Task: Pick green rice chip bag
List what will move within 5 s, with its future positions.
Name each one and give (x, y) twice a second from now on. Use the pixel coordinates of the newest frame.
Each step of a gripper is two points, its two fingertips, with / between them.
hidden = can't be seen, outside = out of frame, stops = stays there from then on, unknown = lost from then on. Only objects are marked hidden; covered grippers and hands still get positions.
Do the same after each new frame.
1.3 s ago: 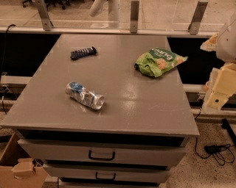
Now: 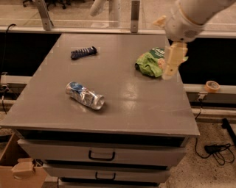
green rice chip bag: (159, 62) (159, 62) (159, 62) (158, 62) (158, 61) (158, 61) (157, 60) (146, 53) (130, 43) (115, 33) (106, 30)
robot gripper: (153, 23)/(166, 77) (137, 25)/(155, 70) (135, 31)/(155, 69) (139, 39)/(160, 72) (143, 48)/(165, 75) (147, 56)/(164, 74) (151, 61)/(162, 72) (142, 55)/(149, 64) (128, 47)/(133, 55) (113, 39)/(118, 47) (105, 36)/(110, 44)

